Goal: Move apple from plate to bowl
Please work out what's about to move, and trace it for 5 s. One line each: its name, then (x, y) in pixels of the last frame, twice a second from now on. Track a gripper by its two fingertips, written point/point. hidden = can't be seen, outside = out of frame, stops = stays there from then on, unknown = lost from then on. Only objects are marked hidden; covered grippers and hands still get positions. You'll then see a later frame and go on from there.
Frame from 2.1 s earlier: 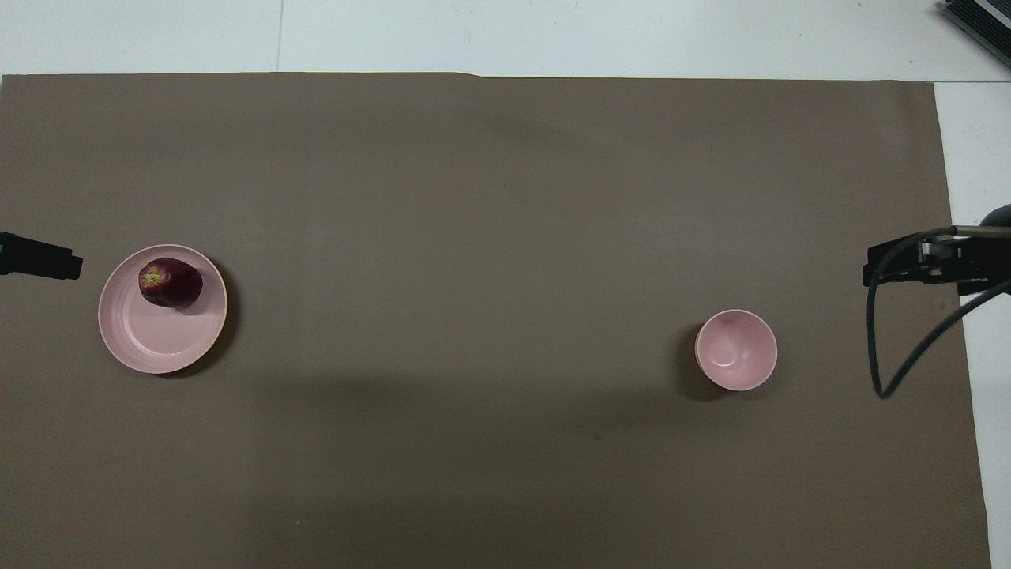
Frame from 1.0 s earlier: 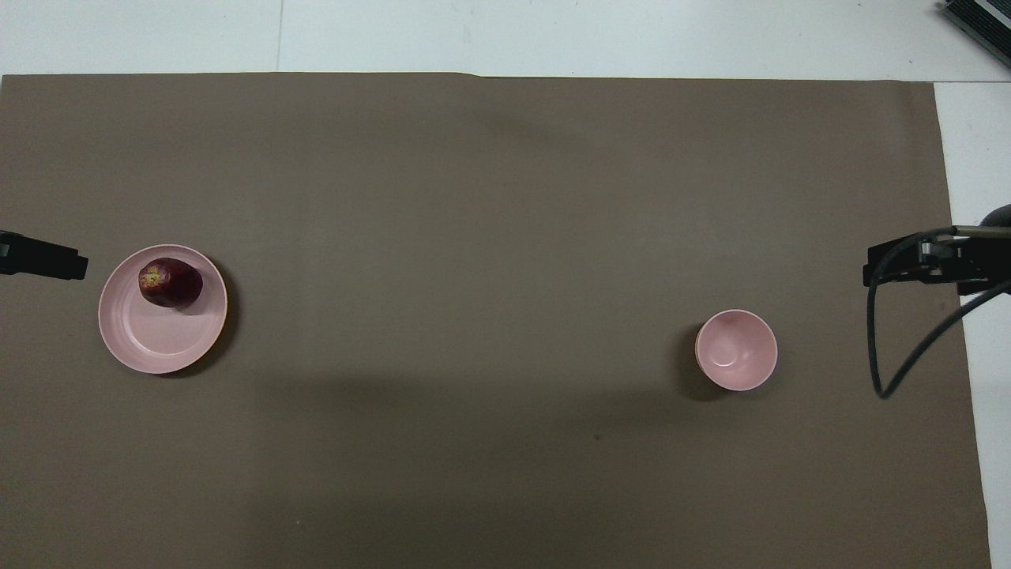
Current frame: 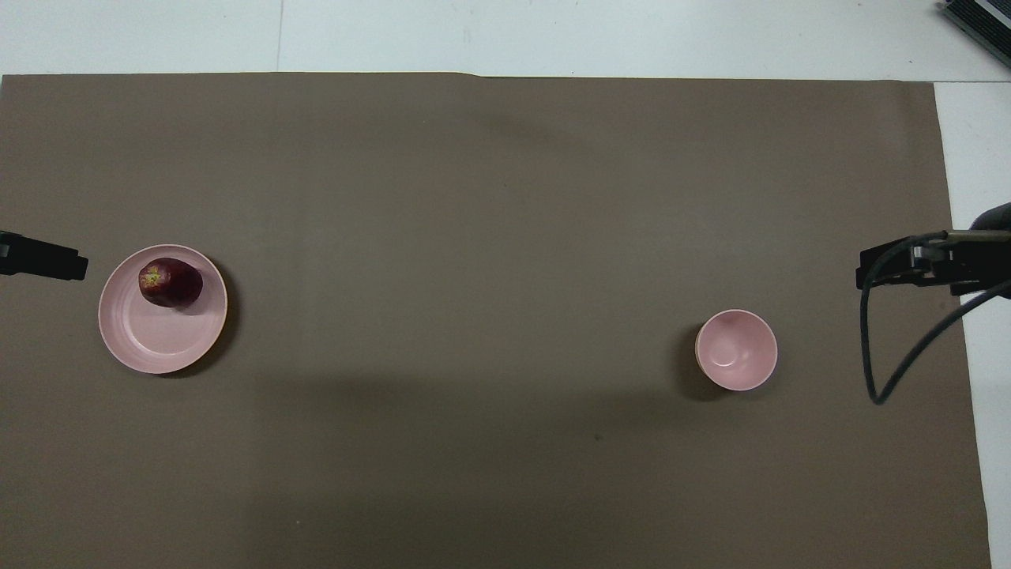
dark red apple: (171, 283) (171, 283) (171, 283) (171, 283) (171, 283) (168, 279) (183, 264) (284, 255) (368, 244) (420, 266) (442, 275)
robot's left gripper: (72, 265)/outside (117, 251)/(35, 239) (162, 247)/(92, 238) (183, 257)/(122, 254) (188, 270)/(132, 269) (185, 274)/(144, 273) (180, 257)/(139, 256) (291, 245)/(257, 251) (377, 228)/(350, 241) (428, 251)/(399, 261) (456, 261)/(425, 271)
robot's right gripper: (952, 284)/(863, 278) (940, 284)/(852, 280) (895, 273)/(812, 270) (800, 280)/(725, 264) (706, 299)/(643, 263) (642, 320)/(590, 270) (580, 334)/(542, 273) (519, 329)/(496, 260) (476, 316)/(465, 247) (469, 307)/(458, 239) (463, 300)/(453, 232)

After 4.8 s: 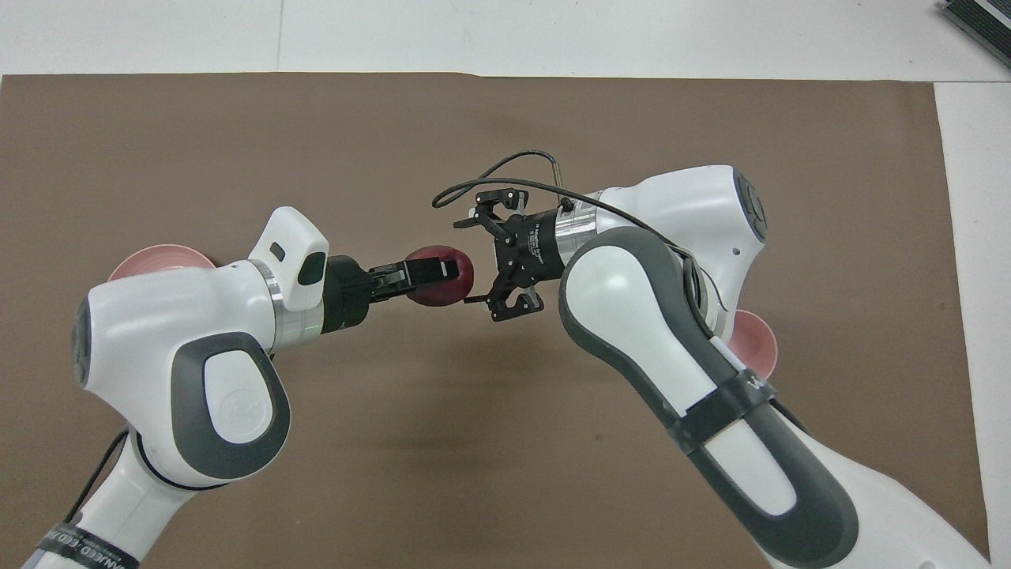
dark red apple: (439, 275) (447, 275) (449, 277) (452, 278) (480, 274) (536, 294) (637, 286) (727, 298) (751, 335) (741, 351) (730, 352)
robot's left gripper: (451, 263)/(420, 273) (462, 262)/(431, 272) (464, 262)/(432, 273) (455, 252)/(409, 268) (364, 269)/(307, 269) (294, 253)/(228, 243) (232, 240)/(155, 225) (171, 244)/(87, 233) (152, 242)/(66, 234) (119, 242)/(30, 234) (101, 259)/(11, 249)
robot's right gripper: (467, 296)/(458, 229) (452, 313)/(437, 245) (448, 306)/(435, 254) (448, 306)/(435, 254) (486, 299)/(467, 253) (554, 304)/(517, 272) (658, 279)/(612, 266) (746, 283)/(698, 285) (778, 333)/(735, 336) (756, 342)/(717, 345) (752, 342)/(700, 346)

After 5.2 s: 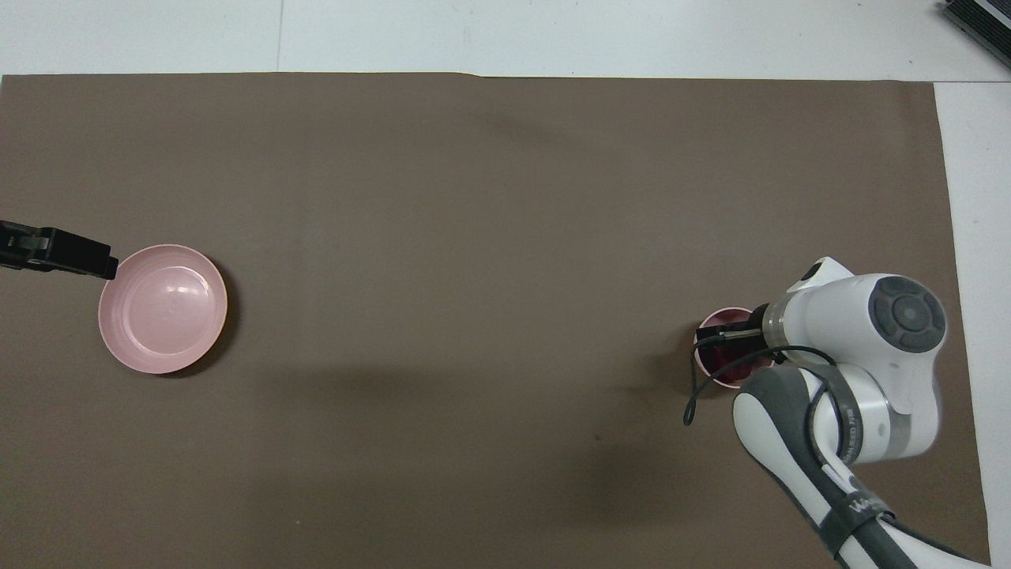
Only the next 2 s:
robot's left gripper: (103, 265)/(14, 256) (94, 265)/(4, 256) (87, 266)/outside (80, 266)/outside (80, 266)/outside
robot's right gripper: (760, 332)/(704, 337) (828, 284)/(761, 286) (924, 270)/(844, 265) (973, 285)/(883, 277) (972, 279)/(882, 271)

